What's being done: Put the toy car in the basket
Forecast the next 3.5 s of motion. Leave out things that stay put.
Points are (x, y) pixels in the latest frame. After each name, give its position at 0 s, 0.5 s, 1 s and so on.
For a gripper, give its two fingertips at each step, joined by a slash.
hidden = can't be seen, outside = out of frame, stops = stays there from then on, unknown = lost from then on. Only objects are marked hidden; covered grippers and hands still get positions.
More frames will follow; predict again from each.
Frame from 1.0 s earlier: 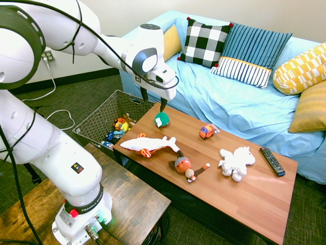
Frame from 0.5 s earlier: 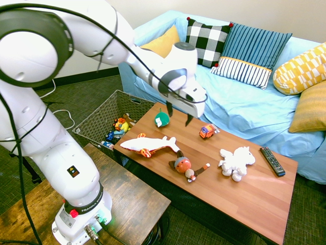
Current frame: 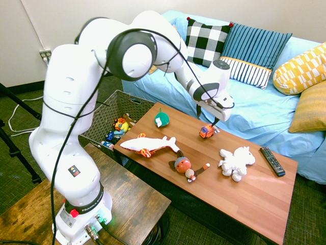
orange toy truck: (209, 131) (210, 131) (210, 131) (208, 130) (190, 112) (153, 98) (124, 115) (122, 122)
gripper: (211, 124)/(198, 115) (213, 129)/(203, 121) (212, 131)/(203, 124) (212, 131)/(205, 126) (213, 117)/(207, 113) (149, 93)/(144, 92) (131, 112)/(125, 111) (130, 106)/(121, 106)

